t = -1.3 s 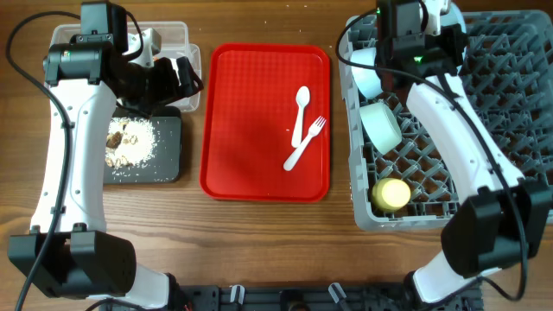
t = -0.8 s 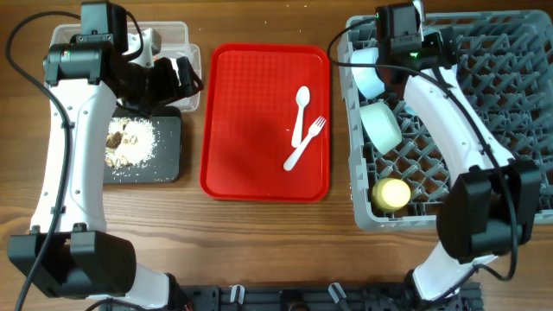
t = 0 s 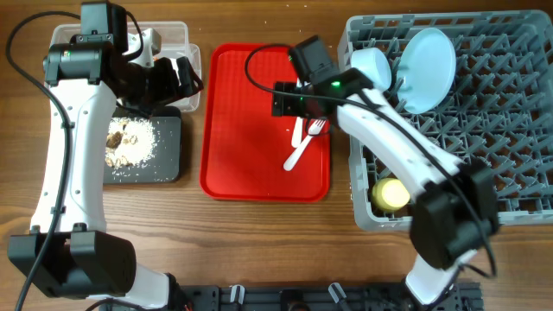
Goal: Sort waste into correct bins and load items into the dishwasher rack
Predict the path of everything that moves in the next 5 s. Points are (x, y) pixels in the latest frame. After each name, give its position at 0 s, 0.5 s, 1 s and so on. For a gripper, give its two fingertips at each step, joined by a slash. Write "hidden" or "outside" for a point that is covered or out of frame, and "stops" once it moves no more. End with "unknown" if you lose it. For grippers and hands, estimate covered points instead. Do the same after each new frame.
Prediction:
white plastic spoon: (301, 115) (299, 116) (322, 124) (398, 140) (424, 149) stops
white plastic fork: (305, 143) (305, 143) (306, 144) (307, 145) (307, 145) (307, 145) (306, 143) (305, 137) (326, 140) (366, 150) (401, 160)
robot's right gripper: (276, 104)/(310, 107) (288, 113)/(298, 115) (295, 115)/(297, 115) (424, 119)/(426, 120) (423, 131)/(439, 146) (306, 124)/(335, 124) (292, 143)/(310, 147) (299, 144)/(300, 144) (400, 127)/(402, 128) (432, 131)/(445, 145) (408, 149)/(460, 155)

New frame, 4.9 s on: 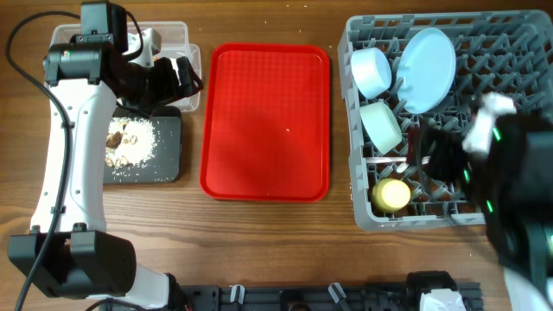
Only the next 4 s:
robot's left gripper: (161, 101)/(201, 86) (161, 101)/(201, 86) (161, 101)/(201, 86) (161, 101)/(201, 86) (157, 95)/(199, 82) (133, 134)/(185, 141) (156, 158)/(201, 167) (161, 163)/(204, 170) (161, 163)/(204, 170)
robot's right gripper: (410, 134)/(461, 144) (406, 162)/(458, 159) (379, 165)/(422, 154) stops

